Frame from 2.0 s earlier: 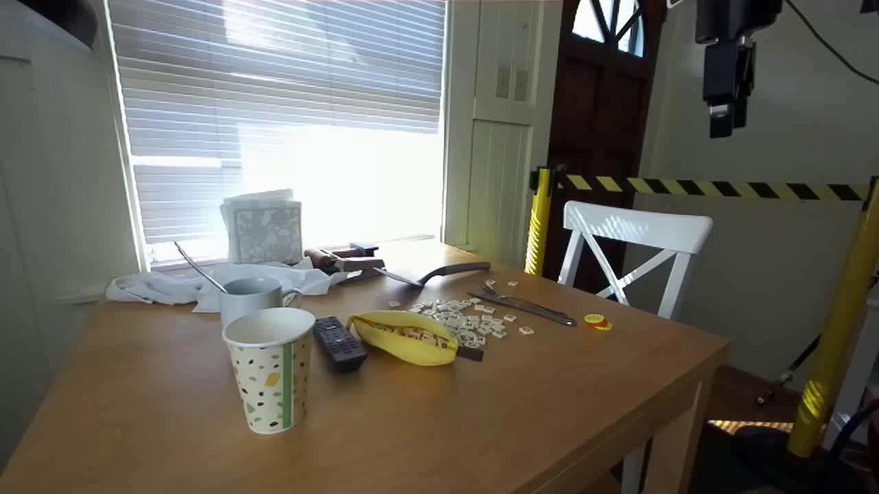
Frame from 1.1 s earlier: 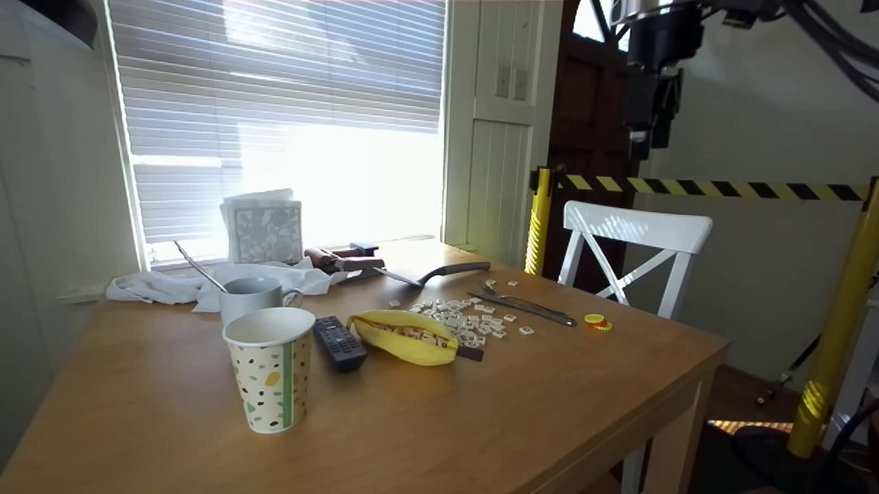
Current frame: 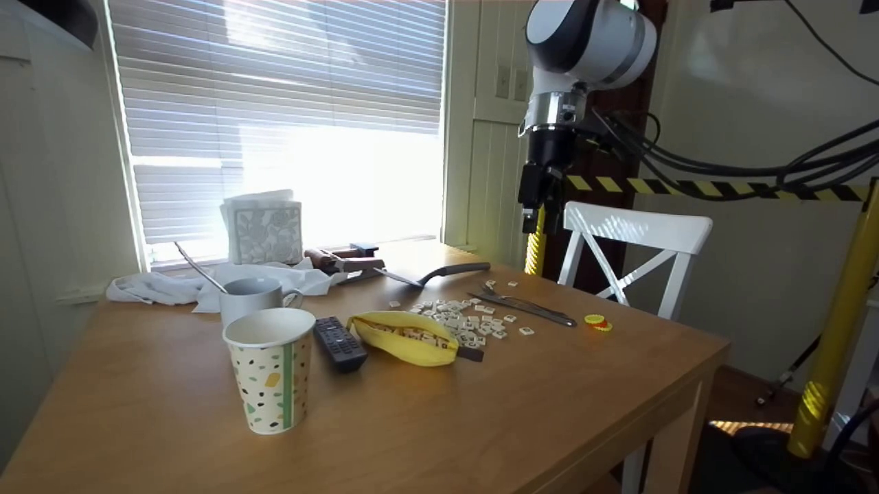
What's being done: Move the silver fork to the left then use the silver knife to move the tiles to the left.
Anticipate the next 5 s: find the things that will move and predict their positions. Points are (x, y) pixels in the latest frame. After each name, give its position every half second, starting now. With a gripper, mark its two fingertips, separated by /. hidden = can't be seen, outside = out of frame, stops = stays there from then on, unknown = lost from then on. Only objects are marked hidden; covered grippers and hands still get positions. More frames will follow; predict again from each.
gripper: (550, 234)/(531, 234) (542, 253)/(523, 256) (541, 287)/(522, 292) (539, 288)/(521, 293) (532, 291)/(516, 298) (534, 300)/(518, 308) (534, 296)/(517, 303) (529, 290)/(511, 296) (523, 296)/(510, 300) (519, 297)/(508, 301) (513, 297)/(511, 298)

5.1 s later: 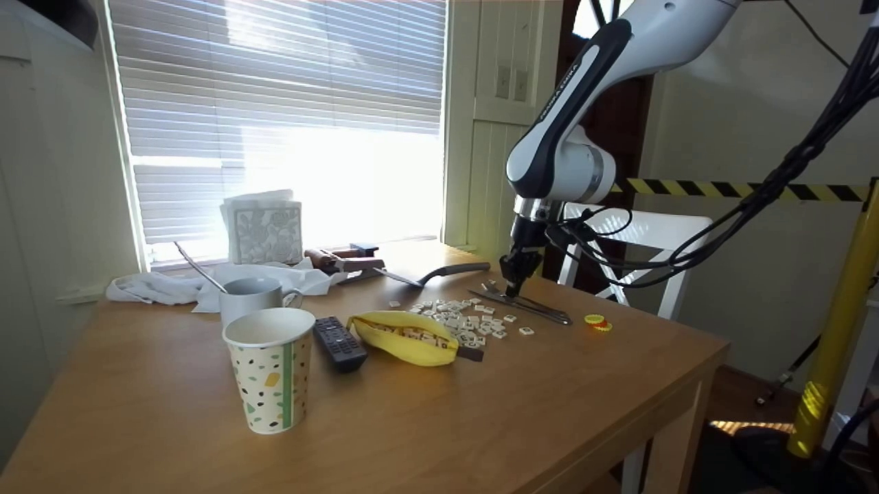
silver fork: (522, 299) (490, 266) (420, 239) (403, 241) (386, 243) (345, 268) (334, 292) (334, 302) (334, 310) stops
gripper: (513, 296)/(511, 297) (483, 261)/(481, 262) (412, 237)/(410, 237) (410, 239)/(408, 240) (379, 241)/(377, 242) (336, 264)/(334, 265) (326, 289)/(324, 290) (322, 300)/(321, 301) (323, 310)/(322, 312) (325, 286)/(317, 291) (367, 209)/(349, 212)

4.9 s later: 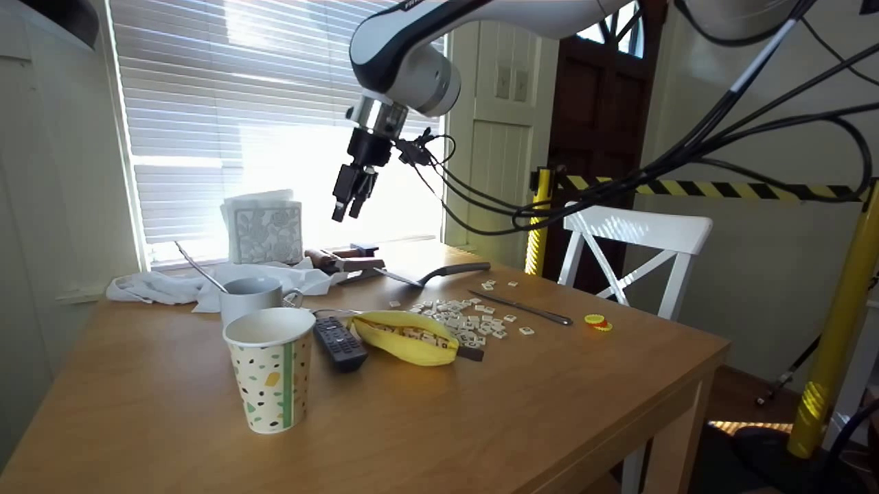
silver knife: (523, 307) (523, 307) (523, 307) (523, 307) (523, 307) (523, 307) (523, 307) (523, 307) (523, 306) (523, 295) (523, 284)
gripper: (352, 220)/(337, 223) (405, 212)/(385, 215) (457, 238)/(438, 245) (487, 261)/(469, 268) (491, 262)/(473, 270) (537, 280)/(520, 288) (543, 292)/(525, 301) (540, 296)/(523, 306) (535, 304)/(525, 309) (531, 309)/(527, 312) (528, 300)/(525, 301)

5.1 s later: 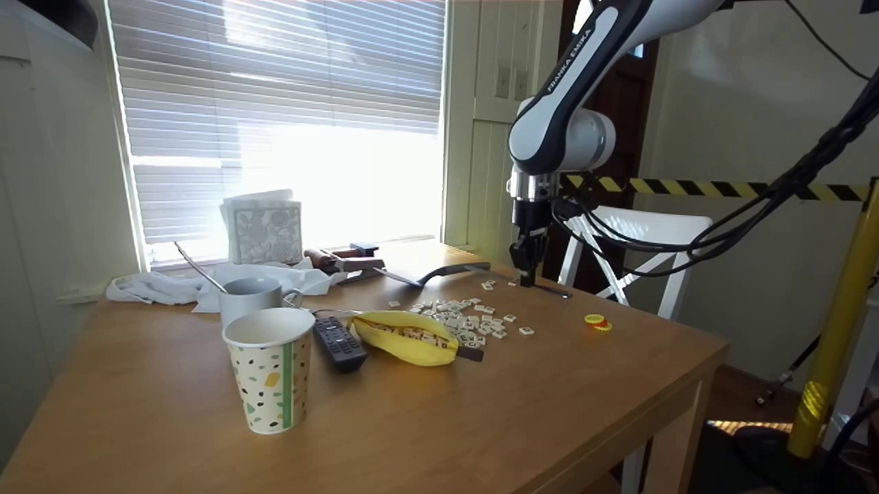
silver knife: (523, 281) (545, 260) (556, 276) (553, 278) (548, 281) (544, 283) (540, 285) (529, 289) (519, 291) (514, 296) (527, 308)
gripper: (530, 286)/(527, 288) (555, 261)/(552, 264) (566, 275)/(563, 279) (565, 278)/(562, 282) (551, 281)/(548, 285) (557, 284)/(554, 288) (551, 285)/(549, 289) (540, 289)/(538, 293) (529, 291)/(527, 295) (525, 296)/(524, 300) (540, 307)/(540, 311)

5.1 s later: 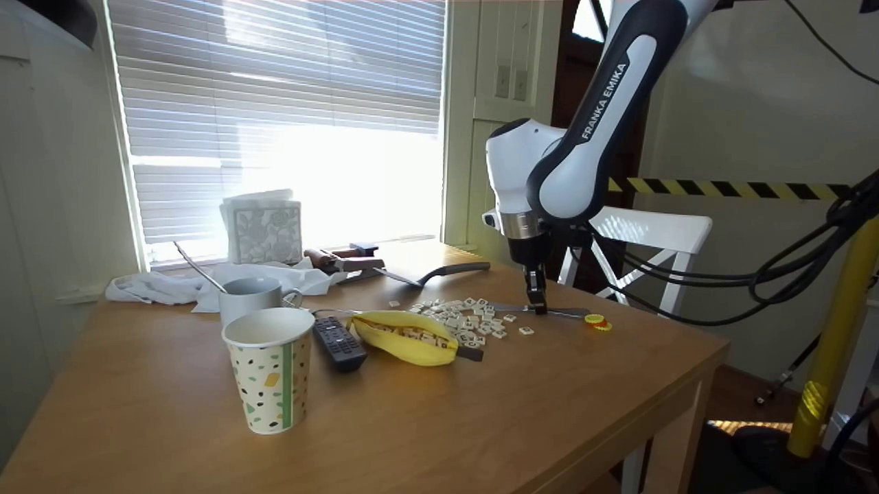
silver knife: (529, 310) (523, 318) (514, 324) (510, 329) (510, 330) (505, 317) (502, 298) (503, 287) (512, 283) (524, 279) (530, 276)
gripper: (541, 309)/(541, 313) (531, 318)/(532, 323) (525, 321)/(526, 326) (523, 330)/(525, 333) (524, 332)/(525, 335) (520, 321)/(521, 323) (518, 298)/(519, 300) (516, 286)/(518, 288) (528, 280)/(530, 283) (539, 273)/(542, 276) (544, 268)/(548, 271)

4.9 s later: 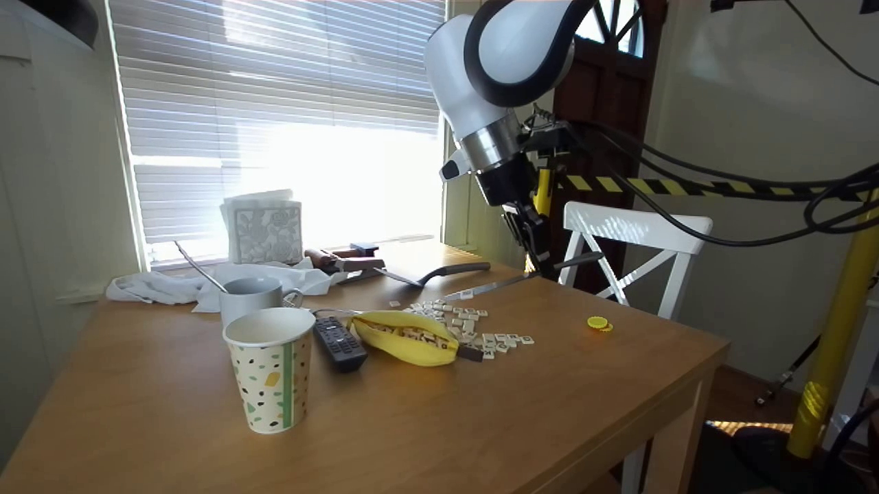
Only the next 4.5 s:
silver knife: (530, 276) (530, 276) (530, 269) (537, 269) (527, 286) (522, 296) (523, 303) (523, 310) stops
gripper: (543, 269)/(547, 271) (546, 268)/(549, 270) (541, 268)/(543, 271) (550, 267)/(548, 268) (533, 291)/(530, 292) (527, 300)/(523, 301) (530, 306)/(526, 307) (531, 312)/(527, 313) (533, 309)/(521, 313) (532, 254)/(507, 263)

